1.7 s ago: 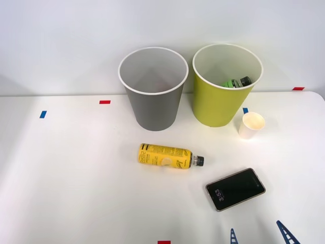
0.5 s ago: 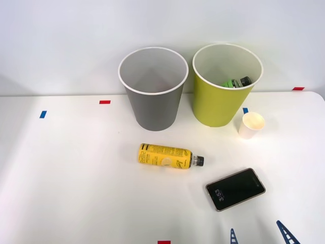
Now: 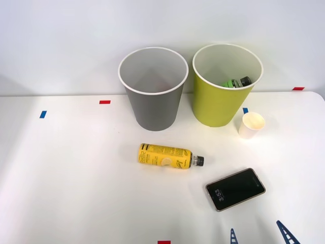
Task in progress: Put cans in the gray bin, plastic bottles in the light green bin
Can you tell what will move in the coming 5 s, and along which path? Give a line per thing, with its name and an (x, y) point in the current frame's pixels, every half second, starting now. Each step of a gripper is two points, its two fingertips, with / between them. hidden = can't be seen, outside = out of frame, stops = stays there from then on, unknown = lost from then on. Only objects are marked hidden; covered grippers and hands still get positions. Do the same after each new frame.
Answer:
gripper with blue fingers: (232, 229)/(278, 221) (232, 229)/(278, 221) (223, 210)/(265, 199) (215, 194)/(251, 177) (207, 178)/(236, 154) (196, 174)/(218, 142) (183, 175)/(198, 138) (174, 171)/(184, 131) (174, 173)/(179, 133) (172, 176)/(173, 135) (165, 177)/(162, 136)

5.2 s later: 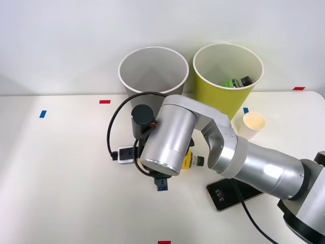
yellow-label plastic bottle: (170, 157) (170, 157) (170, 157) (170, 157) (170, 157) (170, 157) (170, 157) (169, 157) (154, 149) (145, 131) (165, 100)
gripper with blue fingers: (160, 177)/(158, 136) (158, 172)/(157, 132) (157, 173)/(156, 134) (158, 173)/(157, 134) (160, 173)/(158, 135) (161, 175)/(159, 137) (160, 174)/(159, 142) (159, 167)/(159, 148) (145, 156)/(150, 140) (130, 131)/(142, 117) (149, 92)/(165, 82)

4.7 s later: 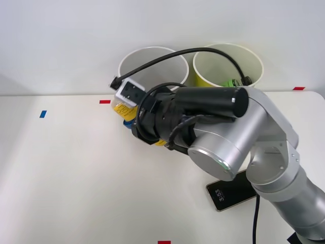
yellow-label plastic bottle: (143, 125) (176, 87) (209, 48) (231, 23) (225, 40) (213, 84) (212, 87) stops
gripper with blue fingers: (125, 122)/(139, 108) (160, 77)/(178, 68) (196, 33)/(218, 29) (220, 2)/(245, 1) (216, 3)/(249, 0) (218, 14)/(259, 7) (236, 47)/(274, 39) (241, 88)/(275, 82) (226, 129)/(256, 128) (220, 146)/(252, 146) (222, 152)/(254, 153)

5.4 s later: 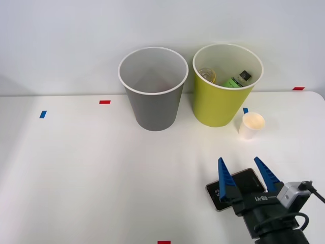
gripper with blue fingers: (220, 158)/(255, 158) (219, 187)/(257, 181) (217, 215)/(258, 205) (218, 227)/(259, 217) stops

